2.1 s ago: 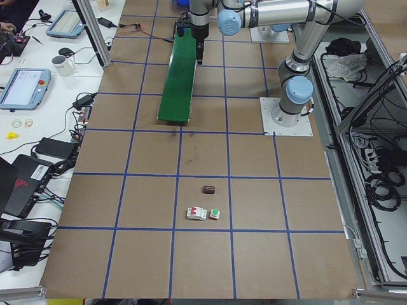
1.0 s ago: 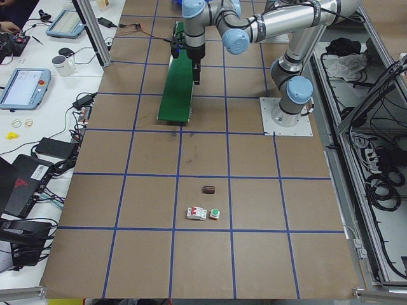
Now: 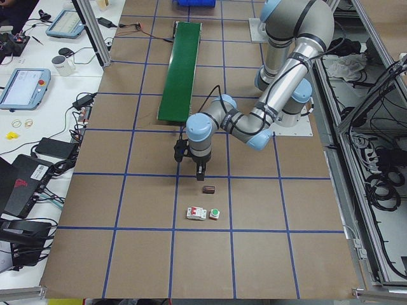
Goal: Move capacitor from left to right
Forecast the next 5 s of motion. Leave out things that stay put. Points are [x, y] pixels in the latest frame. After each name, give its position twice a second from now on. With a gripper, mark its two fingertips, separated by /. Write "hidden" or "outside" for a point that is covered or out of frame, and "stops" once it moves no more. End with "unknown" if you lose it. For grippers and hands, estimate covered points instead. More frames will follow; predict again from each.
dark brown cylindrical capacitor: [209, 189] [209, 189] [209, 189] [205, 181] [199, 163] [192, 146] [185, 131] [177, 115] [172, 104] stops
robot's left gripper: [202, 176]/[203, 158] [210, 193]/[210, 174] [213, 197]/[213, 179] [213, 195]/[213, 185] [212, 187]/[211, 180] [196, 147]/[196, 141] [181, 107]/[183, 102] [175, 105]/[178, 100] [175, 109]/[176, 104] [176, 110]/[177, 105] [179, 110]/[180, 100]
robot's right gripper: outside outside outside outside outside outside outside outside [192, 7]/outside [189, 25]/[188, 16] [189, 30]/[188, 22]

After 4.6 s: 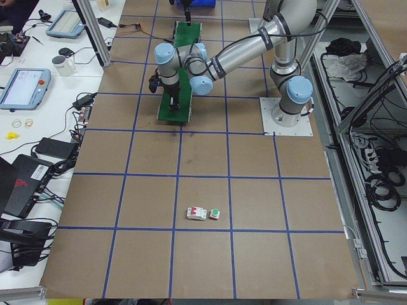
dark brown cylindrical capacitor: [174, 107] [176, 103] [177, 99] [178, 95] [179, 90] [180, 85] [181, 80] [181, 78] hidden hidden hidden
robot's left gripper: [177, 110]/[178, 105] [180, 109]/[181, 96] [185, 100]/[186, 87] [188, 94]/[189, 80] [188, 93]/[189, 79] [187, 96]/[187, 82] [187, 96]/[187, 82] [187, 98]/[187, 84] [188, 97]/[189, 83] [195, 95]/[192, 81] [197, 94]/[194, 81]
robot's right gripper: [189, 26]/[188, 18] [188, 30]/[187, 23] [186, 29]/[187, 24] [186, 29]/[187, 24] [186, 29]/[187, 24] [186, 28]/[186, 22] [187, 31]/[187, 25] stops

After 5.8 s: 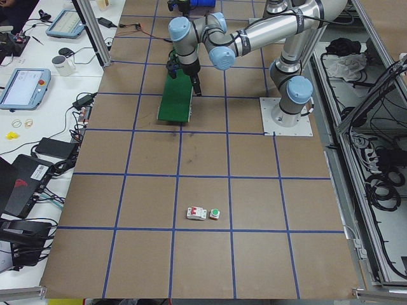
robot's right gripper: [188, 33]/[188, 28] [188, 34]/[188, 28] [188, 34]/[189, 28] [188, 38]/[190, 31] [188, 39]/[189, 32] [187, 39]/[189, 32] [188, 34]/[189, 31] [184, 19]/[184, 15] outside outside outside

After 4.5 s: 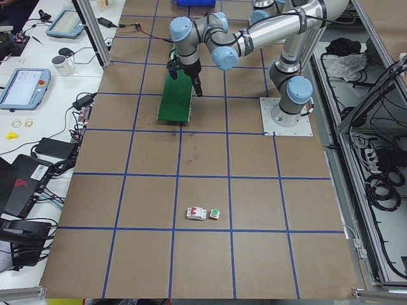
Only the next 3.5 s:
robot's left gripper: [201, 96]/[197, 82] [200, 96]/[197, 82] [200, 96]/[196, 83] [200, 96]/[196, 83] [200, 96]/[196, 83] [199, 96]/[196, 83] [196, 89]/[192, 75] [199, 73]/[196, 60]

